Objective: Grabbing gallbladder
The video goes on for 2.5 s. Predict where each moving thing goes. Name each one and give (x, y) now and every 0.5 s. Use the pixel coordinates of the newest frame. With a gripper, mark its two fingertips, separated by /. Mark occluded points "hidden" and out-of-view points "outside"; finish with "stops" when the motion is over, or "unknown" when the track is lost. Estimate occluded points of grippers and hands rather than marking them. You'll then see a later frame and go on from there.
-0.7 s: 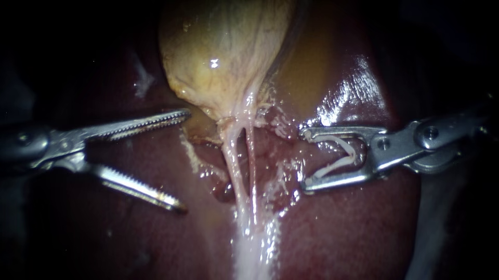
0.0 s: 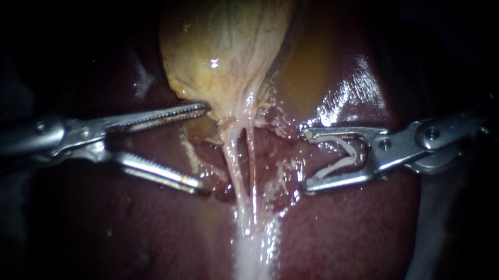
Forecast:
left gripper: (210, 107)/(209, 192) (220, 113)/(219, 167) (231, 120)/(230, 142) (231, 116)/(230, 124) (224, 103)/(224, 112) (217, 91)/(218, 100)

